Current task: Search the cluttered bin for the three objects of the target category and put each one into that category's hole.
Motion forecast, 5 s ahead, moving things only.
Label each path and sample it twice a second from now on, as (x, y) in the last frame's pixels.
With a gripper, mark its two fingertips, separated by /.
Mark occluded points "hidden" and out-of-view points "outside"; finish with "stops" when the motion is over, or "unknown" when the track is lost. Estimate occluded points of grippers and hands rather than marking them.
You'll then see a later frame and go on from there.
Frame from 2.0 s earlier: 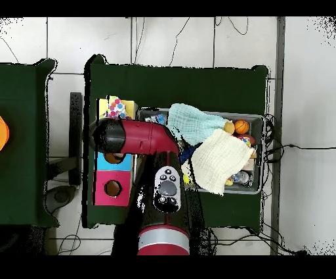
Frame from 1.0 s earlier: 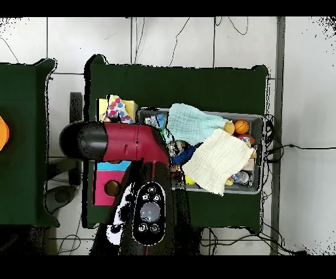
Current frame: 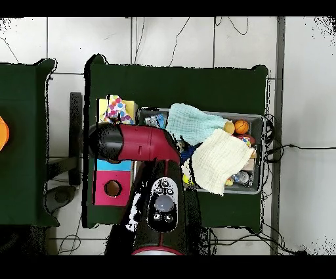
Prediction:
gripper: (130, 136)/(130, 136) (136, 137)/(136, 137) (136, 136)/(136, 136) (136, 136)/(136, 136) (135, 136)/(135, 136) (134, 136)/(134, 136) (134, 137)/(134, 137) (133, 137)/(133, 137) (132, 142)/(132, 142) (137, 151)/(137, 151) (141, 151)/(141, 151)

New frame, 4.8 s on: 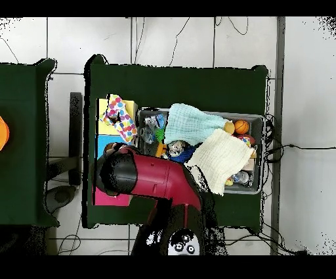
gripper: (139, 151)/(139, 151) (145, 149)/(146, 150) (143, 143)/(154, 148) (144, 131)/(155, 136) (142, 120)/(153, 125) (132, 118)/(143, 120) (123, 116)/(134, 115) (118, 119)/(129, 117) (115, 126)/(126, 123) stops

